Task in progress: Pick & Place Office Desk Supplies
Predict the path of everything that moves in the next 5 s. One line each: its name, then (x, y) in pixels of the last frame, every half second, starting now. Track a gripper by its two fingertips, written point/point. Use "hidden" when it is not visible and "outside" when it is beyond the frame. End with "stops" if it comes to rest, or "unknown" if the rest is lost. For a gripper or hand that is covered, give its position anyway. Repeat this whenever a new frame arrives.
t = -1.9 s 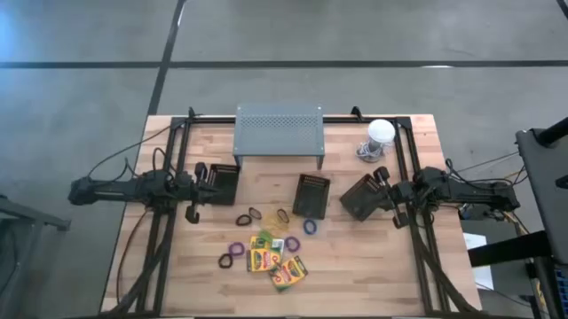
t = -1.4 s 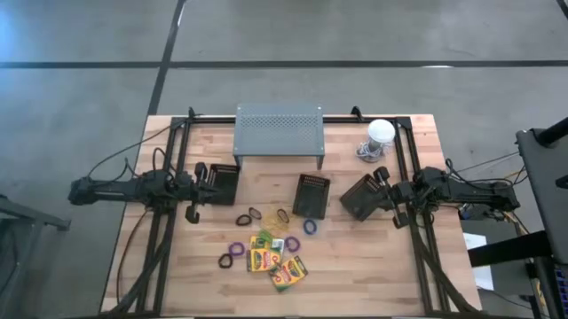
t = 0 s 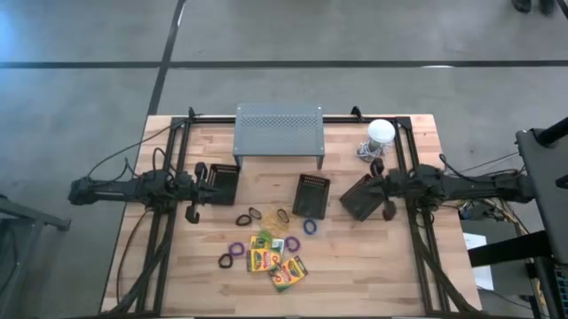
black plastic basket: (311, 197) (311, 197) (311, 197) (311, 197) (311, 197) (309, 202) (307, 185) (307, 152) (307, 119) (307, 123) (307, 124)
robot's right gripper: (352, 190)/(352, 190) (313, 192)/(313, 188) (304, 209)/(304, 198) (313, 223)/(314, 210) (314, 224)/(315, 214) (312, 221)/(312, 219) (303, 227)/(303, 227) (305, 156)/(305, 156) (309, 140)/(309, 140) (311, 147)/(311, 143) (315, 143)/(317, 136)

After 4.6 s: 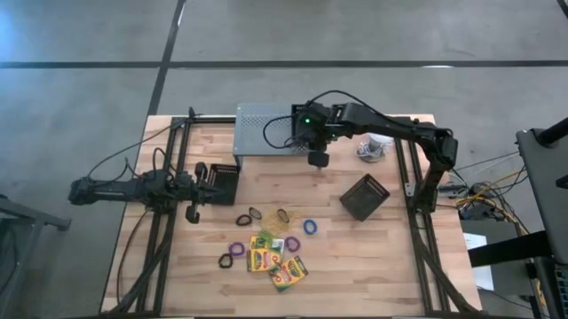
black plastic basket: (364, 198) (364, 198) (364, 198) (364, 195) (363, 194) (359, 194) (337, 215) (274, 175) (267, 149) (275, 131) (276, 126)
robot's right gripper: (309, 145)/(310, 140) (324, 147)/(326, 140) (359, 196)/(361, 192) (350, 210)/(354, 204) (349, 217)/(355, 208) (350, 215)/(351, 213) (335, 233)/(335, 233) (269, 207)/(269, 207) (270, 161)/(270, 161) (275, 152)/(275, 152) (278, 145)/(279, 138)

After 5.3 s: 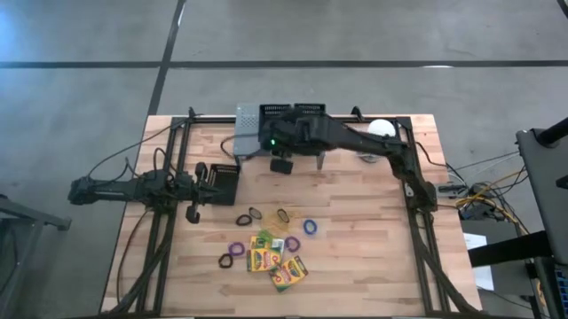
robot's left gripper: (225, 193)/(225, 194) (225, 193)/(225, 194) (225, 193)/(225, 194) (225, 193)/(225, 194) (225, 193)/(225, 194) (225, 191)/(225, 192) (226, 177)/(226, 178) (230, 182)/(230, 182) (219, 191)/(218, 199) (217, 194)/(215, 204) (227, 196)/(227, 205)
robot's right gripper: (275, 146)/(277, 138) (285, 222)/(284, 216) (314, 234)/(314, 230) (329, 218)/(329, 214) (329, 205)/(328, 202) (326, 186)/(326, 183) (324, 190)/(325, 187) (312, 199)/(313, 196) (292, 202)/(292, 199) stops

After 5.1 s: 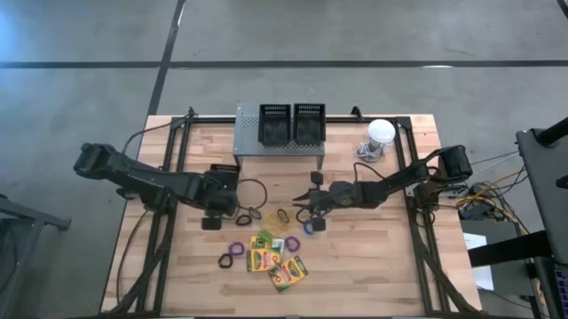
black plastic basket: (222, 184) (222, 184) (218, 187) (215, 180) (233, 130) (238, 124) stops
robot's left gripper: (221, 194)/(221, 204) (223, 198)/(222, 206) (219, 206)/(219, 207) (215, 195)/(215, 195) (234, 149)/(234, 150) (242, 145)/(242, 146) (242, 140)/(242, 144) (246, 135)/(247, 143) (246, 130)/(247, 142) (201, 117)/(203, 120) (205, 122)/(206, 122)
robot's right gripper: (293, 204)/(293, 201) (293, 204)/(293, 201) (293, 204)/(292, 201) (296, 213)/(295, 210) stops

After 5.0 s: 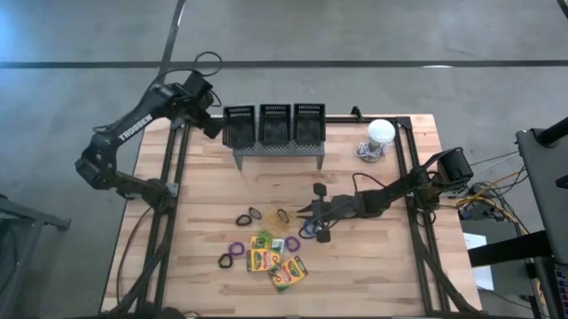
blue hair tie: (310, 227) (310, 227) (310, 227) (310, 227) (310, 227) (308, 218) (303, 197) (298, 175) (297, 158) (301, 147) (304, 137)
robot's left gripper: (205, 122)/(206, 122) (226, 124)/(226, 124) (215, 116)/(216, 116) (226, 151)/(226, 151) (230, 216)/(230, 216) (236, 226)/(236, 226) stops
robot's right gripper: (297, 216)/(297, 213) (297, 216)/(297, 213) (297, 216)/(297, 213) (298, 219)/(298, 216) (312, 232)/(313, 225) (304, 240)/(305, 229) (313, 237)/(313, 230) (299, 224)/(299, 224) (300, 138)/(300, 137) (304, 130)/(306, 129) (304, 128)/(310, 123)

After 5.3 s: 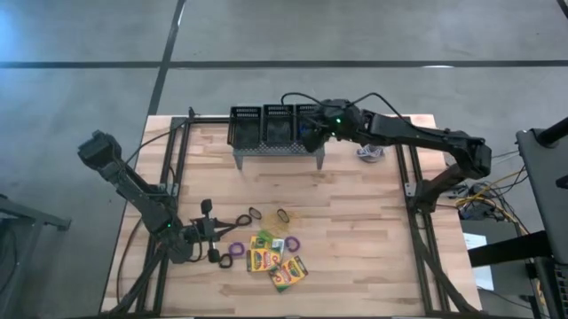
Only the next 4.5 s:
thin dark brown hair tie: (255, 214) (255, 214) (255, 214) (255, 214) (255, 214) hidden hidden (266, 205) (277, 151) (284, 125)
robot's left gripper: (238, 226)/(238, 226) (238, 226)/(238, 226) (242, 223)/(242, 223) (252, 223)/(252, 229) (256, 218)/(255, 228) (255, 211)/(256, 218) (258, 217)/(257, 220) (269, 214)/(269, 214) (286, 156)/(286, 156) (278, 123)/(278, 123)
robot's right gripper: (303, 125)/(310, 119) (302, 187)/(305, 178) (313, 235)/(314, 227) (310, 226)/(312, 221) (306, 229)/(307, 224) stops

